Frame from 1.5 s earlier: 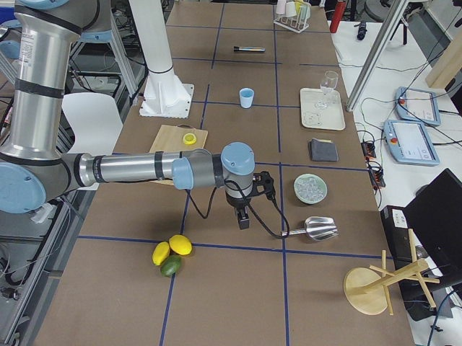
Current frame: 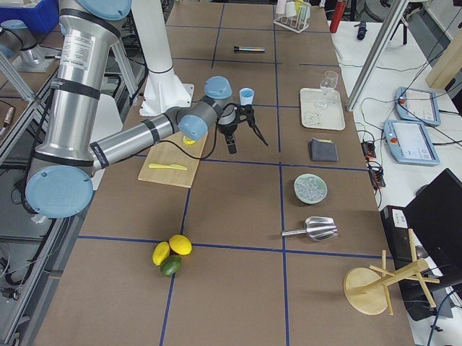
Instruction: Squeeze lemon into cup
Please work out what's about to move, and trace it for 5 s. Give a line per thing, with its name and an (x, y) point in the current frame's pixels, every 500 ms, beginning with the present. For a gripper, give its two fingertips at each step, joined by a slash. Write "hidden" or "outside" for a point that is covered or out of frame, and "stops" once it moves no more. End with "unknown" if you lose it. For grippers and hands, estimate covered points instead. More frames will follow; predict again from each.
yellow lemon slice: (189, 138) (189, 138) (189, 138) (189, 138) (190, 138) (191, 138) (192, 136) (192, 132) (193, 128) (198, 123) (213, 108)
robot's right gripper: (230, 135)/(233, 153) (210, 129)/(210, 144) (196, 126)/(195, 141) (195, 127)/(194, 140) (193, 131)/(192, 143) (191, 134)/(191, 145) (191, 135)/(191, 145) (192, 132)/(192, 140) (193, 123)/(193, 132) (199, 120)/(198, 126) (208, 105)/(207, 111)

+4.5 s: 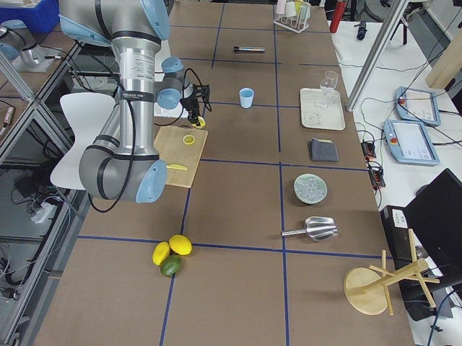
yellow lemon slice: (199, 123) (214, 106) (230, 90) (240, 86) (248, 86) hidden hidden hidden hidden hidden hidden
robot's left gripper: outside outside outside outside outside outside outside outside outside outside (274, 5)/(266, 10)
robot's right gripper: (199, 119)/(199, 126) (209, 103)/(208, 109) (230, 85)/(229, 91) (247, 79)/(246, 84) (249, 84)/(249, 89) (249, 82)/(248, 90) (249, 80)/(249, 90) (262, 83)/(264, 94) (283, 107)/(290, 120) (283, 160)/(295, 176) (256, 218)/(264, 242)

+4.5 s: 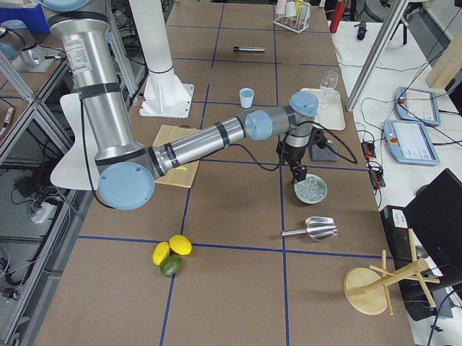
metal muddler with black tip: (249, 49) (249, 49) (249, 49) (249, 49) (249, 49) (249, 49) (255, 45) (262, 39) (269, 33) (275, 28) (275, 31)
robot's left gripper: outside (273, 7)/(266, 12) (267, 22)/(264, 27) (264, 38)/(264, 42) (261, 46)/(260, 51) (259, 49)/(258, 54) (259, 51)/(259, 53) (264, 46)/(263, 48) (281, 34)/(278, 35) (288, 20)/(284, 21) (282, 21)/(277, 21)
robot's right gripper: (281, 166)/(293, 183) (254, 221)/(261, 245) (244, 228)/(248, 254) (243, 229)/(247, 254) (243, 229)/(247, 255) (242, 232)/(246, 258) (242, 232)/(246, 258) (242, 232)/(246, 258) (243, 233)/(246, 260) (243, 236)/(245, 263) (241, 238)/(243, 265)

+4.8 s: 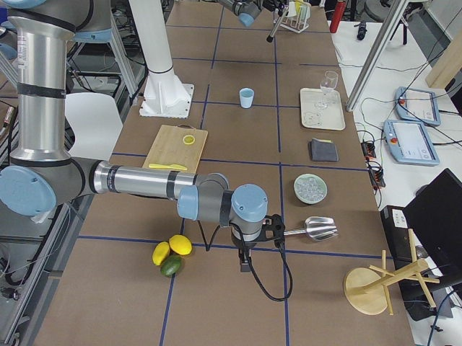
metal muddler with black tip: (278, 24) (270, 44) (262, 62) (258, 67) (254, 73) (252, 78) (250, 83) (253, 77) (260, 65) (265, 57) (271, 50)
robot's left gripper: (287, 17)/(282, 17) (274, 31)/(269, 31) (268, 52)/(263, 53) (262, 62)/(257, 63) (259, 65)/(254, 66) (257, 70)/(253, 72) (255, 76)/(251, 78) (256, 70)/(252, 72) (267, 55)/(262, 57) (279, 56)/(274, 58) (284, 52)/(280, 55)
robot's right gripper: (242, 238)/(244, 265) (240, 240)/(241, 267) (239, 241)/(240, 268) (238, 241)/(239, 269) (238, 242)/(239, 269) stops

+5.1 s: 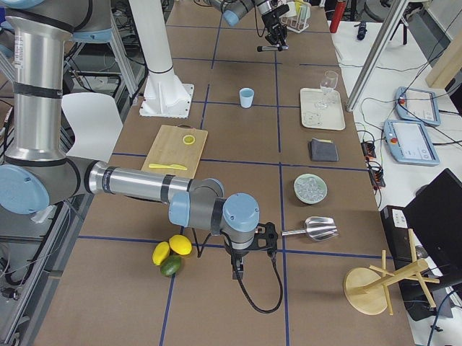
metal muddler with black tip: (272, 48) (266, 41) (259, 34) (255, 37) (253, 44) (250, 50) stops
robot's left gripper: (284, 50)/(281, 52) (279, 42)/(277, 45) (270, 36)/(269, 39) (267, 38)/(266, 41) (264, 48)/(263, 51) (260, 53)/(259, 56) (258, 54)/(257, 59) (261, 44)/(258, 52) (272, 7)/(266, 15) outside outside

